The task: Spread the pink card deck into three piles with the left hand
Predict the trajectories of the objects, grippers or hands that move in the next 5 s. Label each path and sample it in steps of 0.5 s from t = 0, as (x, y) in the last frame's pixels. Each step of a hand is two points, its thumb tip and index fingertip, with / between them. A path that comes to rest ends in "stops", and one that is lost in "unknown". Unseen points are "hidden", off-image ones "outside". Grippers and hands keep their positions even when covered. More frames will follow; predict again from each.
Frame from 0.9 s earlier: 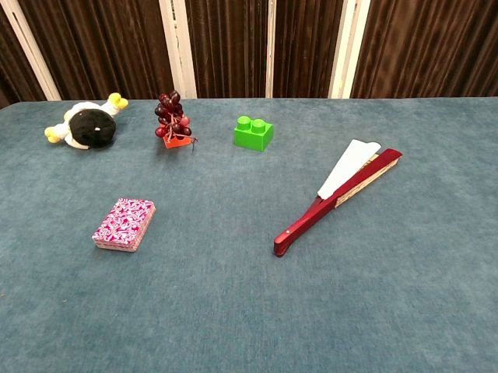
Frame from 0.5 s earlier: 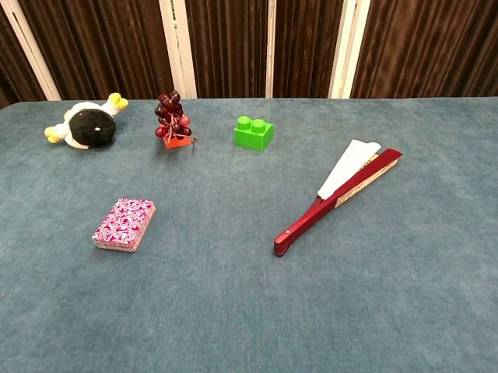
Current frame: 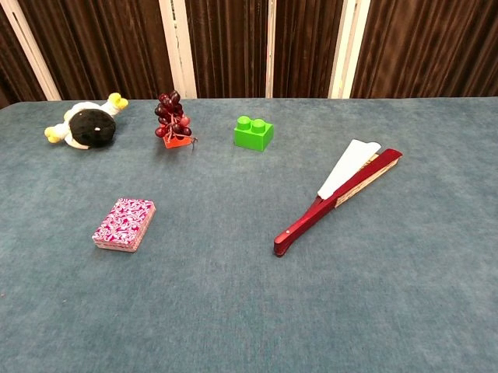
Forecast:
pink card deck: (124, 225) (124, 225) (125, 225) (126, 223) (96, 207) (63, 213) (59, 230) (59, 233) (57, 234) (61, 235) (48, 217)
left robot hand: outside outside (94, 251)/(135, 193) (112, 249)/(144, 199) (84, 233)/(117, 182) (50, 241)/(85, 189) (46, 257)/(81, 206) (44, 258)/(80, 208) (39, 260)/(75, 211) (44, 260)/(79, 211) (35, 241)/(66, 192)

